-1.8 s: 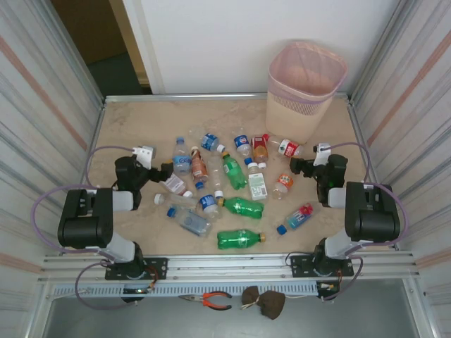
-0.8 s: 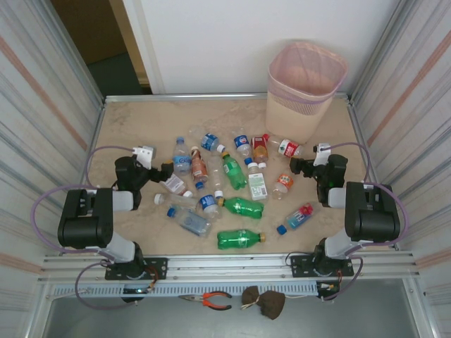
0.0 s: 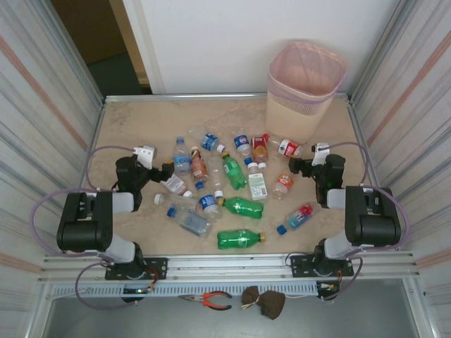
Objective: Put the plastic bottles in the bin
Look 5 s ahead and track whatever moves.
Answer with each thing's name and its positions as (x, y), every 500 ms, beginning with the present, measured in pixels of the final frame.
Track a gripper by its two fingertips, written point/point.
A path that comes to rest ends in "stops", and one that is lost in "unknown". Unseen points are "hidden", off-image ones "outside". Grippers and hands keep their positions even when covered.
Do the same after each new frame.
robot's left gripper: (150, 154)/(171, 161) (146, 150)/(169, 156) (142, 148)/(166, 150) (136, 149)/(162, 151) (132, 152)/(158, 155) stops
robot's right gripper: (293, 156)/(315, 154) (289, 156)/(312, 153) (289, 157)/(312, 161) (293, 180)/(313, 197) (295, 199)/(311, 222) (296, 205)/(307, 226) (296, 210)/(306, 228) (297, 210)/(306, 223) (302, 205)/(310, 216) (304, 203)/(311, 214) (300, 206)/(310, 219)

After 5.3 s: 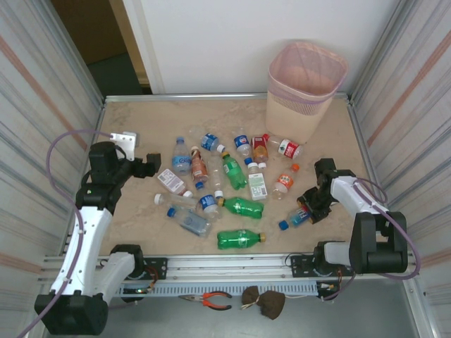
clear bottle with blue cap and red-blue label: (301, 215) (311, 186) (320, 128) (328, 63) (311, 66) (302, 68) hidden hidden hidden hidden hidden
robot's left gripper: (130, 150)/(157, 155) (130, 151)/(157, 155) (132, 150)/(158, 154) (134, 149)/(160, 154) (134, 149)/(160, 154) (136, 149)/(161, 154) (136, 150)/(161, 154) (138, 151)/(163, 155) stops
robot's right gripper: (302, 208)/(309, 218) (311, 181)/(319, 191) (327, 115)/(337, 123) (330, 52)/(339, 59) (312, 45)/(321, 51) (295, 71)/(304, 74) (290, 95)/(300, 97) (286, 105)/(303, 108) (289, 92)/(307, 94) (291, 80)/(312, 81) (283, 106)/(306, 107)

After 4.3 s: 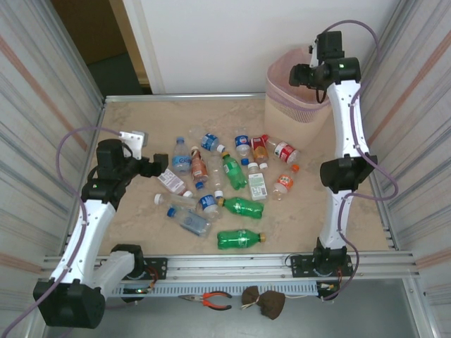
clear bottle with orange cap and label: (284, 184) (284, 184) (284, 184) (284, 184) (285, 184) (285, 184) (286, 183) (290, 182) (299, 176) (315, 148) (325, 111)
robot's left gripper: (141, 150)/(165, 155) (141, 150)/(165, 155) (143, 151)/(168, 157) (144, 151)/(168, 157) (144, 151)/(168, 157) (144, 151)/(168, 157) (145, 151)/(169, 158) (148, 150)/(172, 159) (156, 136)/(178, 150) (161, 115)/(181, 135) (162, 119)/(181, 139)
robot's right gripper: (295, 79)/(315, 82) (286, 92)/(309, 92) (280, 137)/(302, 140) (279, 175)/(298, 183) (281, 178)/(297, 190) (278, 178)/(291, 189) (279, 178)/(290, 188) (282, 179)/(293, 188) (293, 174)/(305, 182) (309, 145)/(322, 153) (320, 107)/(337, 113)

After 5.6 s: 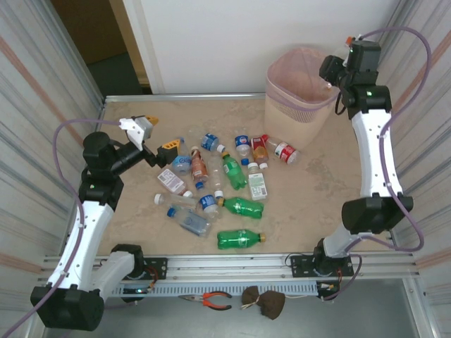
clear bottle with orange cap and label: (338, 66) (322, 64) (302, 76) (299, 93) (300, 101) hidden hidden hidden hidden hidden hidden
robot's right gripper: (330, 64)/(346, 70) (314, 63)/(330, 66) (295, 76)/(310, 77) (288, 97)/(301, 98) (292, 115)/(307, 115) (296, 117)/(317, 115) (296, 110)/(319, 107) (295, 87)/(322, 84) (287, 82)/(315, 75) (268, 113)/(291, 96) (270, 154)/(285, 137)

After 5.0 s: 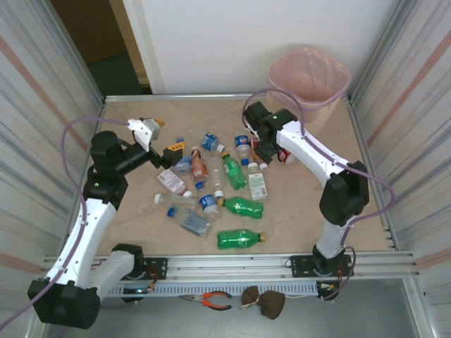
clear bottle with red cap and label: (280, 151) (280, 151) (280, 150) (280, 149) (280, 146) (276, 144) (271, 134) (277, 105) (303, 70) (323, 58) (314, 71)
robot's right gripper: (270, 155)/(286, 137) (279, 163)/(295, 149) (281, 164)/(295, 149) (281, 163)/(294, 149) (282, 162)/(293, 151) (279, 160)/(289, 149) (276, 151)/(286, 139) (271, 122)/(285, 111) (302, 83)/(319, 82) (307, 68)/(318, 76) (291, 73)/(298, 82)

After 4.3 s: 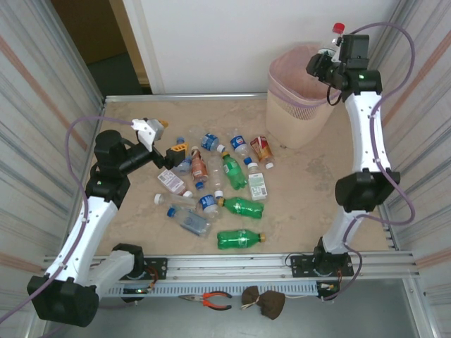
clear bottle with red cap and label: (326, 54) (317, 66) (309, 78) (302, 88) hidden hidden hidden hidden hidden hidden hidden
robot's right gripper: (313, 66)/(326, 72) (297, 70)/(305, 80) (281, 82)/(288, 91) (285, 97)/(295, 107) (284, 99)/(297, 111) (288, 96)/(303, 107) (300, 81)/(317, 91) (280, 84)/(301, 87) (255, 120)/(275, 113) (254, 140)/(271, 131) (251, 144)/(267, 137)

